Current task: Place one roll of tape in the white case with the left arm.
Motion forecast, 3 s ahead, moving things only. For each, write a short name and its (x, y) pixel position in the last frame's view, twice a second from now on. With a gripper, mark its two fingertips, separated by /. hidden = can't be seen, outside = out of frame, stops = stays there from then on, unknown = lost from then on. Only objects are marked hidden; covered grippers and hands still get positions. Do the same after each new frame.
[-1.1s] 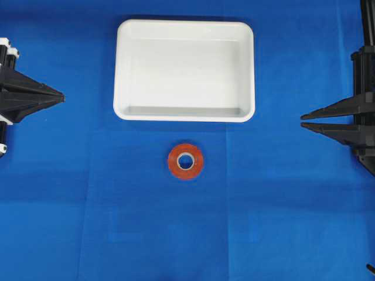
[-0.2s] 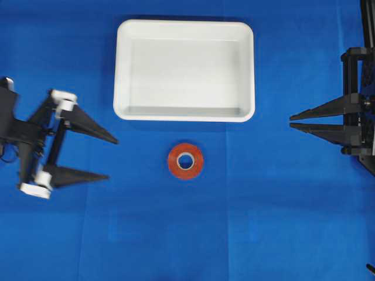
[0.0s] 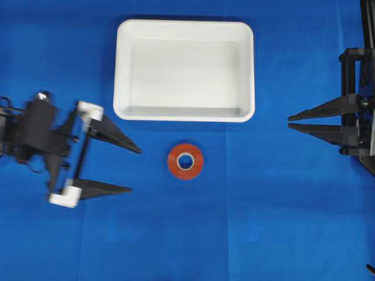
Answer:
orange tape roll: (186, 161) (186, 161) (186, 161) (186, 161) (185, 140) (183, 89) (182, 83)
left gripper: (141, 152)/(132, 190) (169, 147)/(163, 192) (188, 144)/(184, 192) (188, 144)/(184, 184) (186, 123)/(184, 157) (182, 72)/(186, 107) (179, 64)/(188, 103)
right gripper: (288, 119)/(288, 125) (283, 120)/(283, 127) (279, 121)/(279, 128) (279, 122)/(279, 128) (278, 123)/(278, 129) (276, 124)/(276, 130) (275, 124)/(275, 130)

